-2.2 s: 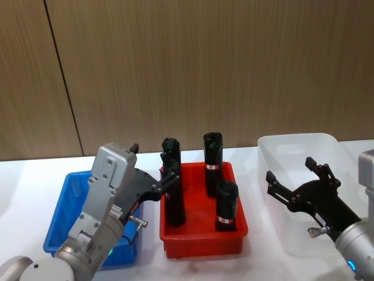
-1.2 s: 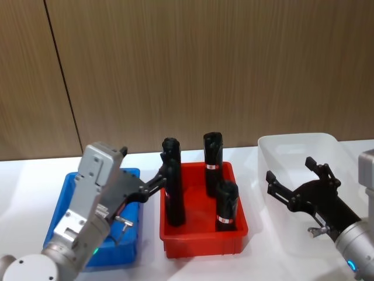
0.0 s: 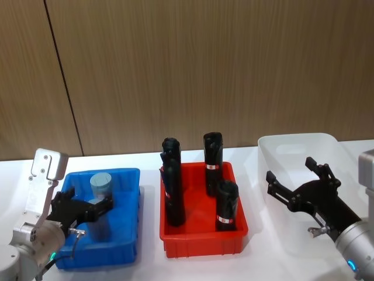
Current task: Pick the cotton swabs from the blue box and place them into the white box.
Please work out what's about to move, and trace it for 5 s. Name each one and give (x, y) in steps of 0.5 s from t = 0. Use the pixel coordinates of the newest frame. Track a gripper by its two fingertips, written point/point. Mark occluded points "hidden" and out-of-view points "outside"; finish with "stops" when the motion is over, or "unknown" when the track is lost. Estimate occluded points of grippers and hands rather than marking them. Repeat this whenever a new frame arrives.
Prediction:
cotton swab jar with blue lid: (97, 220) (97, 220) (97, 220) (97, 220) (97, 218) (96, 214) (97, 200) (110, 188) (127, 185) (144, 192) (160, 201)
robot's left gripper: (72, 194)/(107, 200) (74, 205)/(108, 209) (78, 209)/(110, 212) (79, 211)/(111, 214) (82, 213)/(109, 216) (86, 209)/(107, 212) (87, 191)/(108, 195) (99, 177)/(120, 185) (119, 173)/(138, 185) (140, 175)/(156, 191) (160, 183)/(172, 204)

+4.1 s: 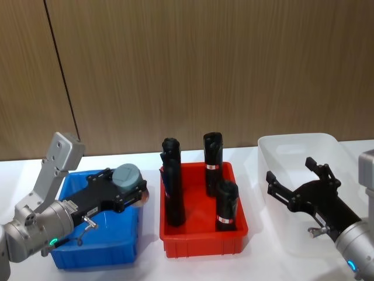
cotton swab jar with blue lid: (131, 185) (147, 194) (163, 203) (166, 208) (166, 211) stops
robot's left gripper: (123, 173)/(141, 185) (145, 176)/(160, 193) (163, 186)/(174, 206) (164, 192)/(174, 213) (164, 194)/(174, 215) stops
robot's right gripper: (269, 173)/(306, 159) (269, 173)/(306, 159) (269, 173)/(306, 159) (269, 173)/(306, 159) (262, 179)/(298, 163) (245, 196)/(276, 175) (225, 219)/(250, 191) (210, 230)/(232, 199) (197, 235)/(218, 202) (182, 239)/(201, 205) (168, 241)/(187, 205)

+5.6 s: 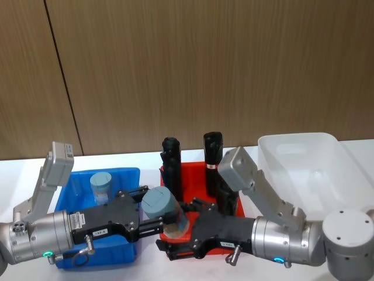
cotton swab jar with blue lid: (166, 212) (165, 212) (166, 211) (167, 209) (174, 205) (205, 183) (246, 158) (285, 139) (303, 144) (313, 157) (308, 182)
robot's right gripper: (157, 243)/(176, 206) (155, 238)/(173, 205) (157, 231)/(170, 208) (158, 230)/(171, 207) (166, 226)/(179, 203) (194, 203)/(208, 183) (235, 167)/(252, 153) (272, 148)/(290, 139) (297, 156)/(316, 150) (301, 165)/(323, 159) (298, 166)/(327, 158)

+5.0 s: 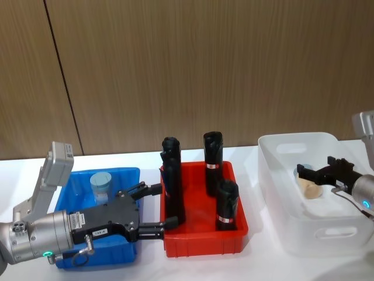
robot's left gripper: (160, 190)/(175, 222) (162, 186)/(181, 215) (161, 179)/(185, 206) (158, 171)/(186, 196) (152, 164)/(184, 186) (144, 156)/(179, 175) (135, 150)/(173, 167) stops
robot's right gripper: (298, 166)/(327, 158) (291, 168)/(321, 159) (282, 171)/(314, 160) (275, 173)/(308, 160) (269, 173)/(306, 160) (269, 173)/(306, 159) (269, 173)/(306, 159) (268, 173)/(306, 159) (261, 180)/(297, 164) (245, 191)/(277, 172) (230, 197)/(259, 176)

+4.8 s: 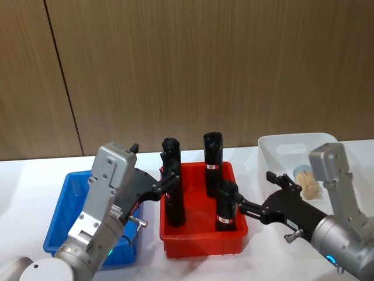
black roll with red-white label: (227, 208) (227, 208) (227, 208) (228, 208) (228, 207) (229, 201) (232, 177) (255, 143) (288, 133) (310, 137) (317, 164)
robot's right gripper: (235, 195)/(265, 174) (225, 200)/(253, 180) (220, 203)/(247, 183) (215, 203)/(241, 184) (218, 198)/(233, 187) (220, 190)/(230, 182) (224, 160)/(234, 154) (251, 121)/(263, 115) (290, 105)/(303, 99) (309, 121)/(321, 116) (315, 142)/(327, 137)

